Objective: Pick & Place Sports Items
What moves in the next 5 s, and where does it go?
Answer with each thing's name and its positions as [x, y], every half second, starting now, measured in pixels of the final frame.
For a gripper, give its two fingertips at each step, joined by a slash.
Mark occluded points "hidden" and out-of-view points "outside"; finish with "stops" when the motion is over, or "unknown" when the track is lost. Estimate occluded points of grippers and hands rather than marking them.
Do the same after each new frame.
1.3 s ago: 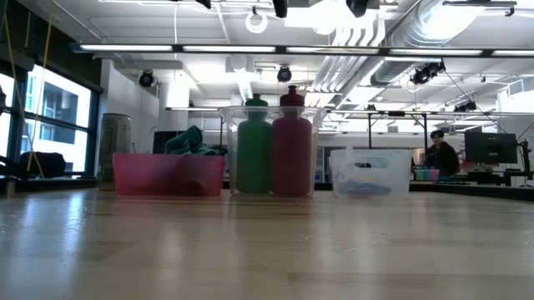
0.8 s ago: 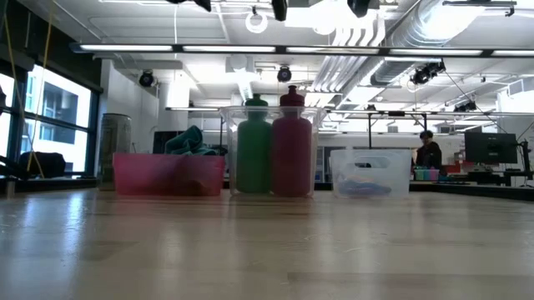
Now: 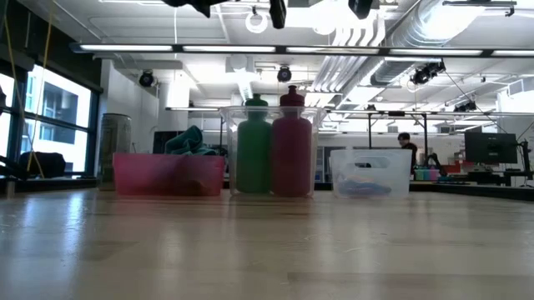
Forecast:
light green ring: hidden hidden hidden hidden [370, 13] [371, 48] [367, 97] [360, 136] [353, 175] [352, 183] [352, 183]
robot's left gripper: outside outside outside outside [301, 20]/[305, 4] [283, 32]/[291, 21] [283, 31]/[291, 19] [284, 29]/[292, 16] [286, 27]/[293, 13] [262, 4]/outside outside
robot's right gripper: outside outside outside outside outside [373, 53]/[373, 54] [367, 98]/[367, 99] [361, 127]/[363, 127] [352, 124]/[356, 126] [341, 51]/[344, 59] outside

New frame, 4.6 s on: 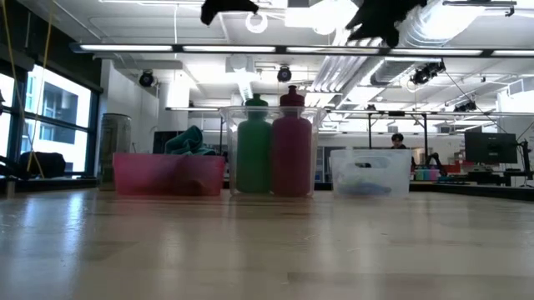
robot's left gripper: outside outside outside outside [160, 45]/[150, 31] [141, 58]/[128, 47] [138, 56]/[126, 44] [138, 57]/[126, 45] [138, 57]/[126, 45] [138, 57]/[126, 45] [132, 52]/[117, 39]
robot's right gripper: [344, 32]/[347, 42] outside outside outside/[412, 1] [421, 51]/[415, 63] [418, 76]/[412, 86] stops

